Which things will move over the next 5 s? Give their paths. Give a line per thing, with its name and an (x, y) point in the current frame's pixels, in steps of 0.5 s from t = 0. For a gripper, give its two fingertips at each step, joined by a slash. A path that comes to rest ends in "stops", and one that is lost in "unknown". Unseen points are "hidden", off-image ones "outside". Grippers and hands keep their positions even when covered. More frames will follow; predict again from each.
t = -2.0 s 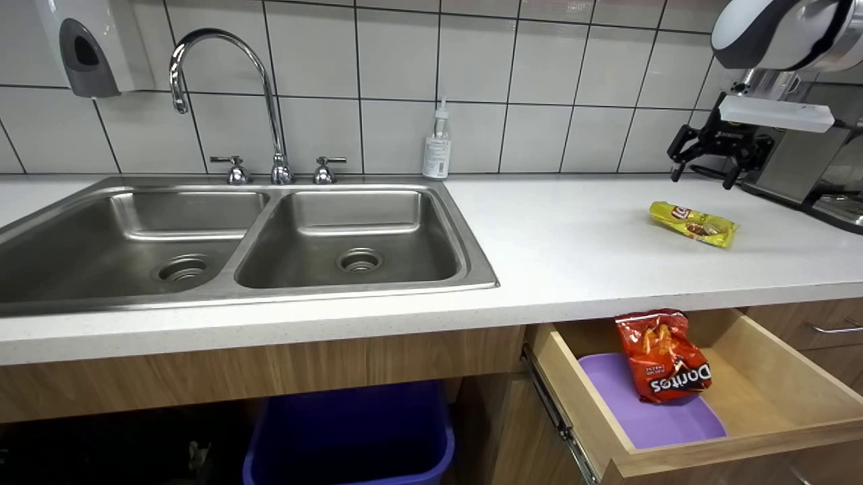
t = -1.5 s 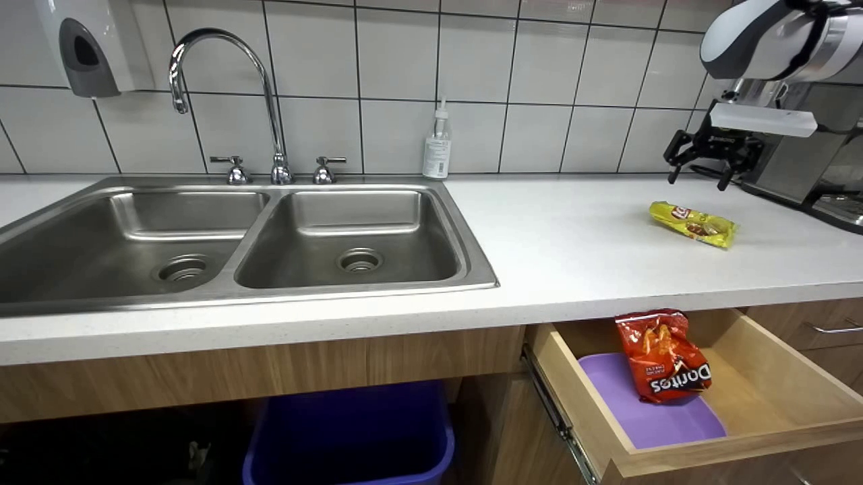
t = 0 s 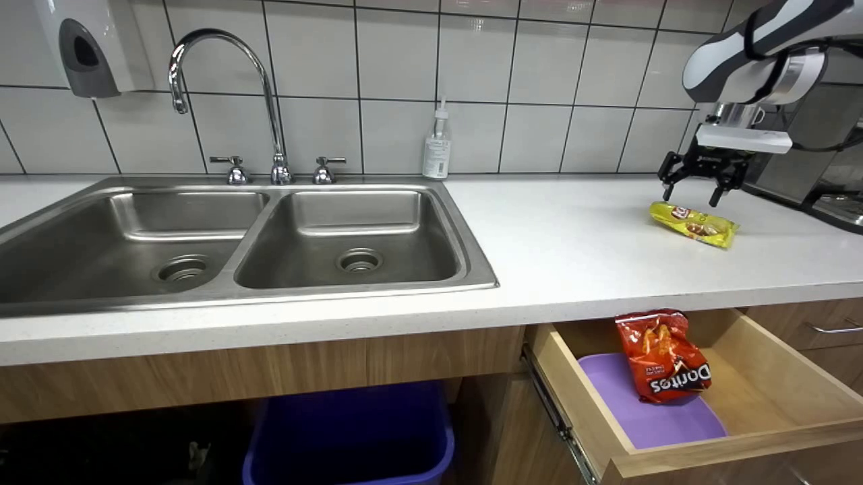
yellow chip bag: (693, 224) (692, 225) (691, 225) (690, 227) (686, 229) (686, 232) (694, 240) (699, 248) (702, 257) (711, 269) (727, 283)
gripper: (713, 206)/(670, 201) (713, 212)/(670, 207) (713, 214)/(670, 209) (709, 217)/(667, 213) (700, 220)/(658, 216) (704, 222)/(660, 218) (714, 229)/(668, 224) (717, 238)/(669, 233) (718, 246)/(669, 241) (727, 257)/(675, 250) (746, 270)/(689, 262)

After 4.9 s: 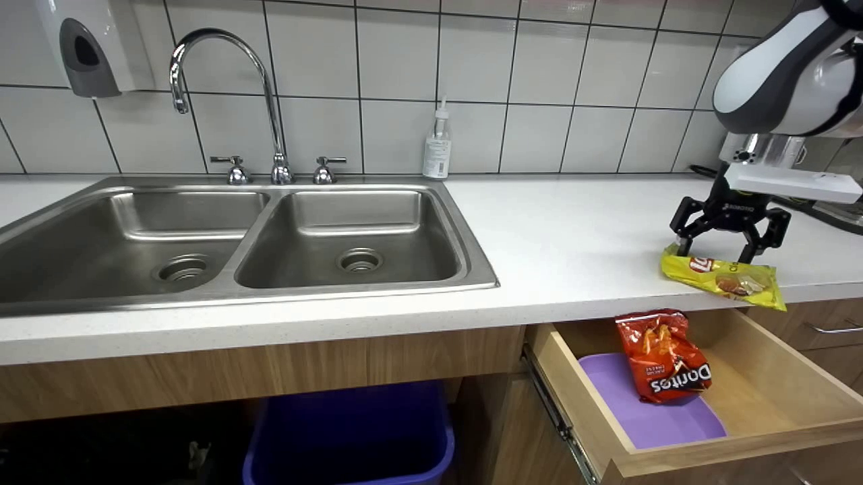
yellow chip bag: (723, 279) (740, 294) (726, 321) (712, 365) (709, 375) stops
red Doritos bag: (662, 356) (662, 356) (662, 358) (645, 365) stops
gripper: (740, 266)/(685, 259) (759, 280)/(699, 271) (782, 298)/(716, 289) (819, 321)/(744, 310) (849, 343)/(765, 330) outside/(781, 347) outside/(783, 354) outside/(811, 390) outside/(830, 419) outside/(833, 434) outside/(840, 444)

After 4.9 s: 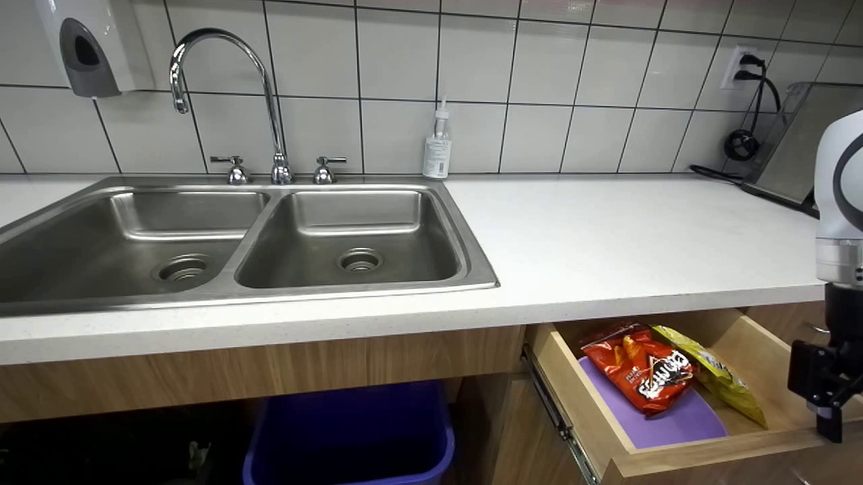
yellow chip bag: (709, 375) (709, 375) (709, 375) (705, 371) (693, 360) (680, 350) (670, 339) (659, 330) (650, 321) (643, 313) hidden
red Doritos bag: (641, 366) (641, 366) (641, 366) (637, 363) (627, 353) (617, 342) (608, 333) (599, 323) (591, 314) (585, 308) (578, 300)
purple plate: (650, 404) (650, 404) (650, 404) (647, 401) (636, 389) (625, 376) (616, 365) (608, 354) (601, 344) (595, 335) hidden
wooden drawer: (705, 401) (705, 401) (705, 401) (702, 398) (690, 388) (677, 377) (666, 366) (655, 355) (645, 345) (637, 338) (629, 329)
gripper: outside/(834, 440) outside/(858, 457) outside outside/(844, 456) outside/(818, 435) outside/(795, 416) (851, 398)/(777, 400) (822, 383)/(753, 386) (800, 379)/(736, 383) (782, 365)/(720, 369) (765, 352)/(707, 357)

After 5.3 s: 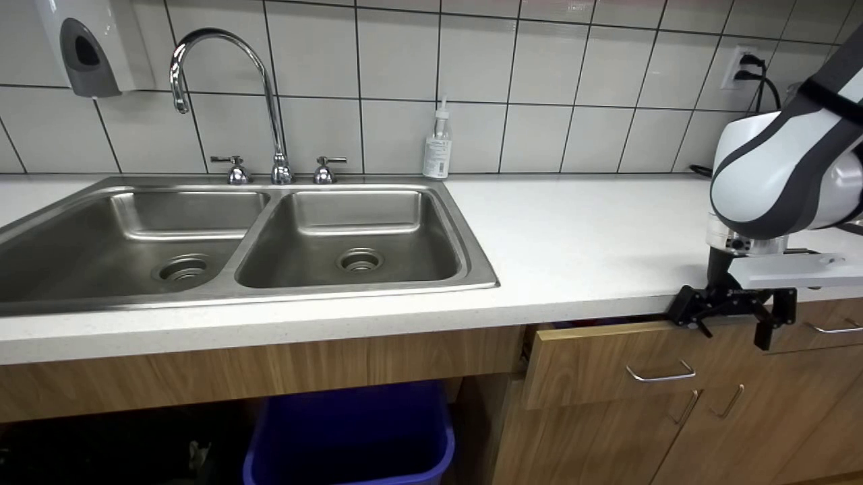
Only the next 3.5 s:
gripper: (758, 347)/(701, 351) (756, 346)/(699, 349) (757, 344)/(700, 348) (765, 332)/(705, 333) (763, 308)/(702, 306) (760, 292)/(698, 287) (750, 265)/(690, 259) (748, 261)/(688, 254)

